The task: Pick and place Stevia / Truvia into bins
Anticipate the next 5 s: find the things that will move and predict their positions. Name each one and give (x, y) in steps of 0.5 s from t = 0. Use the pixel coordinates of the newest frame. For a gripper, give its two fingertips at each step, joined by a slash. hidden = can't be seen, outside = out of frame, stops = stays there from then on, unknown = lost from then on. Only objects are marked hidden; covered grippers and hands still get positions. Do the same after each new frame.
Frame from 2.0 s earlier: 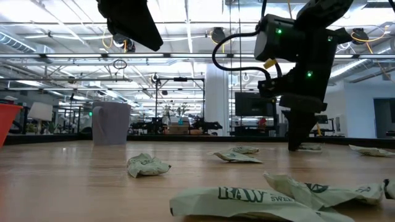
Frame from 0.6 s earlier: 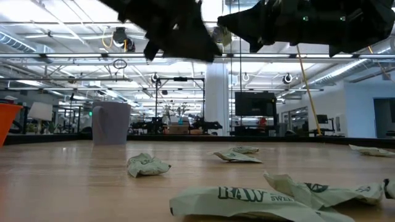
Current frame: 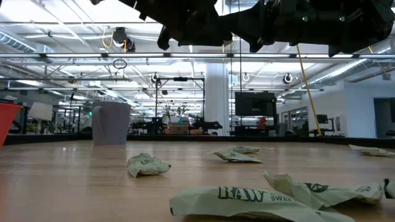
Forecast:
green stevia packet: (225, 34) hidden hidden hidden hidden (167, 26) (32, 25) hidden hidden hidden hidden
robot's left gripper: (222, 42)/(230, 37) (229, 42)/(237, 37) (229, 41)/(236, 36) (232, 39)/(232, 39) (231, 41)/(231, 41) (190, 35)/(190, 35) outside outside outside outside outside
robot's right gripper: (218, 20)/(218, 20) (217, 26)/(217, 26) (217, 26)/(217, 26) (218, 25)/(217, 27) (218, 23)/(217, 29) (227, 5)/(225, 12) (230, 6)/(227, 13) (230, 7)/(227, 14) (230, 7)/(227, 14) (230, 8)/(227, 15) (233, 20)/(226, 29)

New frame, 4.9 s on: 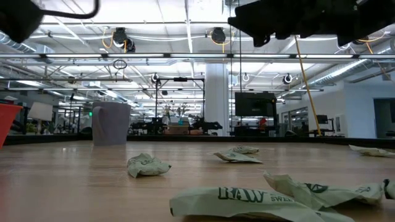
green stevia packet: (372, 151) (372, 151) (372, 151) (372, 151) (367, 149) (325, 132) (251, 41) (191, 73) (180, 73) (180, 77) (173, 67)
robot's left gripper: outside (109, 50)/(108, 40) (160, 47)/(163, 43) (161, 49)/(164, 46) (161, 49)/(164, 46) (161, 49)/(164, 46) (162, 50)/(166, 45) (166, 49)/(168, 45) (168, 73)/(170, 70) (171, 76)/(174, 73) (178, 74)/(180, 70)
robot's right gripper: (234, 12)/(228, 20) (244, 62)/(237, 68) (282, 118)/(278, 120) (354, 142)/(346, 142) (357, 158)/(352, 156) (332, 148)/(332, 148) (246, 42)/(246, 42) (189, 65)/(189, 65) (177, 61)/(177, 61) (178, 66)/(178, 66) (173, 56)/(173, 56)

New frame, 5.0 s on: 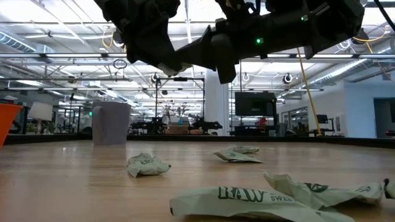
green stevia packet: (173, 67) (162, 73) (132, 75) (49, 61) hidden hidden hidden hidden hidden hidden hidden
green stevia packet: (244, 150) (244, 150) (244, 150) (244, 150) (244, 150) (244, 150) (244, 150) (244, 150) (244, 150) (237, 138) (217, 107)
robot's left gripper: (178, 74)/(180, 70) (178, 73)/(178, 72) (142, 84)/(142, 84) (14, 66)/(14, 66) outside outside outside outside (90, 73)/(90, 71) (128, 74)/(129, 74) (138, 75)/(141, 75)
robot's right gripper: (173, 56)/(173, 56) (172, 57)/(173, 55) (174, 74)/(177, 66) (177, 84)/(179, 75) (175, 80)/(178, 71) (169, 66)/(172, 57) (169, 66)/(172, 57) (179, 66)/(180, 59) (234, 123)/(229, 120) (240, 161)/(235, 154) (234, 156)/(233, 155)

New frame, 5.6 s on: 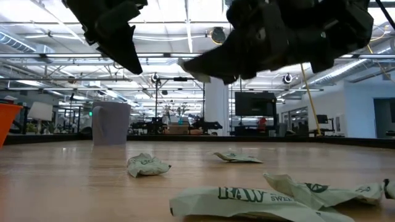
green stevia packet: (194, 70) (116, 52) (37, 34) hidden hidden hidden hidden hidden hidden hidden hidden
robot's left gripper: (138, 73)/(141, 73) (131, 55)/(135, 57) (122, 34)/(126, 33) (122, 35)/(125, 35) (121, 36)/(125, 35) (124, 46)/(127, 46) (126, 50)/(129, 49) (131, 50)/(135, 49) (132, 52)/(136, 52) stops
robot's right gripper: (185, 69)/(185, 69) (118, 46)/(118, 46) (22, 13)/(22, 13) outside outside (76, 82)/(78, 84) (292, 83)/(287, 89) outside outside outside outside

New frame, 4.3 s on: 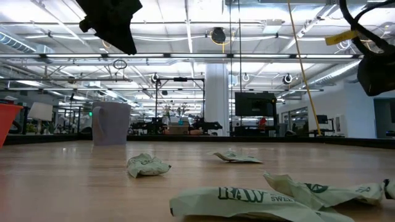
green stevia packet: hidden hidden hidden hidden (70, 42) (5, 55) (2, 72) hidden hidden hidden hidden
robot's left gripper: (132, 53)/(136, 53) (132, 53)/(136, 53) (132, 53)/(135, 54) (132, 53)/(135, 54) (124, 54)/(126, 55) (124, 45)/(127, 48) (123, 48)/(127, 50) (123, 53)/(126, 56) (123, 56)/(125, 57) (131, 45)/(132, 40) (143, 92)/(142, 87)
robot's right gripper: outside outside (302, 89)/(301, 89) (171, 47)/(171, 47) (52, 20)/(53, 20) outside outside outside (39, 70)/(49, 73) (224, 37)/(217, 47) (266, 42)/(262, 51)

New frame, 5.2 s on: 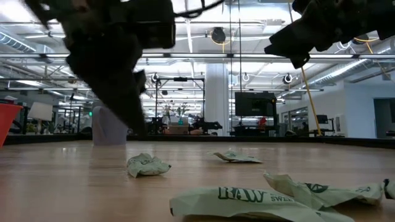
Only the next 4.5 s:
crumpled green stevia packet: (147, 165) (147, 165) (142, 163) (139, 162) hidden hidden hidden hidden hidden hidden
robot's left gripper: (145, 131)/(142, 127) (146, 149)/(143, 147) (146, 151)/(143, 150) (135, 160)/(130, 160) (127, 167)/(126, 167) outside outside outside (49, 36)/(44, 28) (154, 79)/(151, 76)

